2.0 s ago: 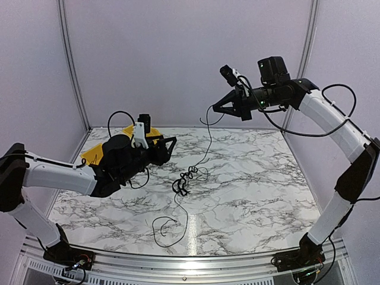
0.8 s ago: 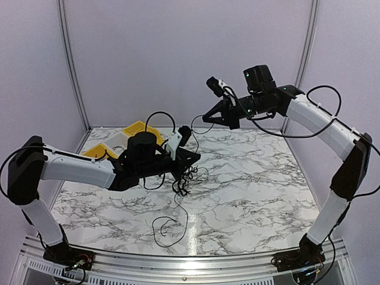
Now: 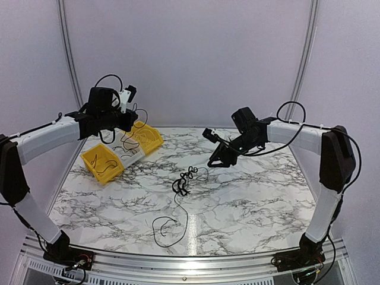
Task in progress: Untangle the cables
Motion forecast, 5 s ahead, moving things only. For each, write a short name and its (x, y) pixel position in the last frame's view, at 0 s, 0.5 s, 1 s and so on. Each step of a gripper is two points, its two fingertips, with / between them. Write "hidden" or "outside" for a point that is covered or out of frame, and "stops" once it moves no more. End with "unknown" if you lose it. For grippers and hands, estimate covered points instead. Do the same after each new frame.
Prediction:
short black cable: (133, 132) (119, 137) (121, 144) (122, 147) (123, 148) hidden hidden (123, 148) stops
thick flat black cable: (184, 181) (184, 181) (184, 181) (184, 181) (184, 181) (184, 181) (184, 181) (183, 181) (183, 179) (186, 152) (201, 132)
long thin dark cable: (179, 210) (179, 210) (179, 210) (179, 210) (179, 210) (179, 210) (179, 210) (179, 210) (179, 210) (181, 200) (181, 198)
robot's left gripper: (136, 117)/(136, 117) (123, 120)/(123, 120) (122, 136)/(122, 136) (123, 136)/(123, 136) (118, 139)/(124, 138) (110, 128)/(120, 128) (160, 165)/(169, 166) (174, 174)/(183, 174) (179, 175)/(186, 174) (185, 170)/(187, 170) (182, 177)/(185, 177)
robot's right gripper: (209, 165)/(211, 160) (209, 169)/(211, 163) (209, 171)/(210, 166) (209, 174)/(210, 169) (209, 175)/(211, 170) (209, 176)/(211, 170) (199, 165)/(202, 160) (191, 171)/(194, 167) (192, 165)/(192, 164) (193, 127)/(193, 127) (212, 71)/(212, 70)

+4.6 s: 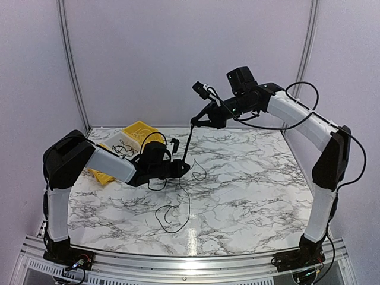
thick flat black cable: (187, 148) (205, 128) (219, 113) (205, 138) (199, 153) (200, 159) (202, 164) (211, 164) (188, 139) (159, 109) (132, 84)
robot's left gripper: (186, 168)/(188, 168) (181, 180)/(184, 179) (173, 175)/(180, 175) (174, 127)/(185, 130) (189, 127)/(195, 129) (193, 130)/(201, 134) (195, 142)/(202, 146) (206, 141)/(212, 143) (196, 131)/(197, 131) (155, 77)/(155, 77) (123, 56)/(124, 56)
robot's right gripper: (194, 122)/(194, 122) (217, 59)/(217, 59) (224, 60)/(224, 60) (212, 105)/(212, 104) (197, 118)/(197, 118) (196, 121)/(196, 120) (196, 124)/(196, 124) (196, 125)/(196, 124) (196, 128)/(197, 124) (225, 135)/(228, 127) (223, 170)/(227, 163)

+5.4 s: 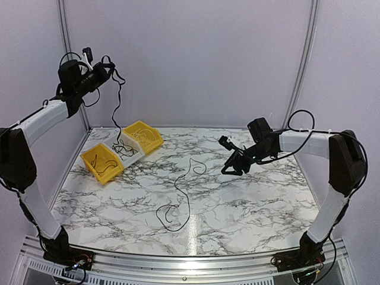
thick flat black cable: (119, 92) (119, 115) (120, 138) (122, 146) (122, 148) hidden (122, 148) stops
robot's left gripper: (113, 66)/(113, 66) (112, 102)/(112, 102) (117, 128)/(117, 128) (117, 142)/(122, 140) (106, 119)/(118, 118) (157, 157)/(166, 160) (174, 175)/(182, 179) (182, 176)/(182, 176) (193, 164)/(193, 164) (199, 158)/(200, 158) (200, 157)/(200, 158)
robot's right gripper: (223, 172)/(226, 165) (223, 172)/(226, 166) (223, 174)/(226, 167) (222, 170)/(226, 164) (214, 164)/(219, 157) (202, 164)/(206, 157) (207, 171)/(211, 165) (207, 169)/(211, 162) (204, 168)/(207, 160) (202, 162)/(203, 156) (201, 161)/(202, 159)

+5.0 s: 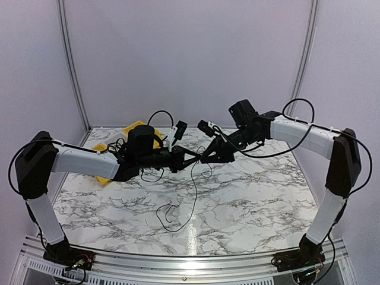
robot's left gripper: (200, 158)/(200, 158) (199, 157)/(200, 158) (198, 159)/(198, 159) (191, 157)/(195, 159) (193, 153)/(198, 155) (199, 154)/(200, 155) (200, 156)/(201, 157) (178, 148)/(180, 147) (179, 153)/(187, 156) (187, 153)/(194, 157) (190, 154)/(197, 158)
robot's right gripper: (201, 161)/(202, 159) (204, 158)/(204, 158) (205, 158)/(205, 158) (211, 156)/(211, 156) (209, 159)/(209, 159) (207, 158)/(207, 158) (207, 158)/(207, 158) (207, 161)/(207, 161) (206, 163)/(206, 162) stops

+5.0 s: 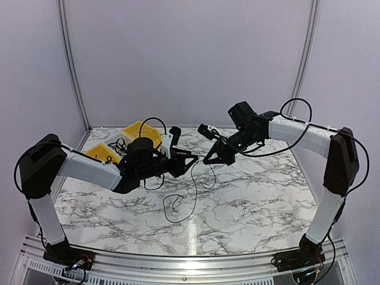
long thin dark cable: (190, 191) (191, 192) (185, 194) (183, 194) (180, 184) (174, 169) (174, 174) (191, 165) (208, 155) (197, 170) (194, 172)
robot's left gripper: (190, 154)/(197, 158) (191, 153)/(198, 156) (193, 156)/(201, 163) (193, 153)/(199, 159) (184, 145)/(194, 149) (149, 131)/(160, 130) (124, 118)/(135, 117) (114, 127)/(134, 129) (80, 116)/(97, 112) (176, 145)/(188, 153) (198, 153)/(203, 156)
robot's right gripper: (204, 163)/(204, 163) (204, 163)/(204, 163) (203, 164)/(203, 164) (202, 167)/(202, 167) (199, 172)/(199, 172) (203, 180)/(203, 180) (208, 177)/(208, 177) (201, 150)/(201, 149) (222, 127)/(222, 126) (210, 145)/(210, 145) (208, 145)/(208, 145)

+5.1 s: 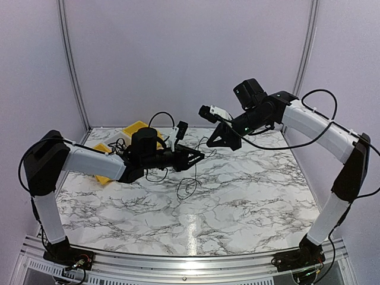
long thin dark cable: (195, 171) (193, 173) (194, 173) (182, 150) (151, 123) (128, 108) (113, 100) (98, 124) (97, 124) (100, 125) (106, 140)
robot's left gripper: (199, 154)/(203, 156) (196, 160)/(200, 163) (196, 163)/(198, 164) (182, 145)/(182, 145) (143, 98)/(144, 98) (120, 78)/(121, 78) (101, 72)/(101, 72) (89, 93)/(89, 93) (86, 98)/(87, 98) (86, 77)/(86, 77) (95, 118)/(95, 118)
robot's right gripper: (208, 145)/(208, 145) (208, 144)/(208, 144) (208, 143)/(208, 143) (210, 155)/(212, 149) (221, 177)/(223, 172) (220, 181)/(222, 176) (220, 182)/(222, 176) stops

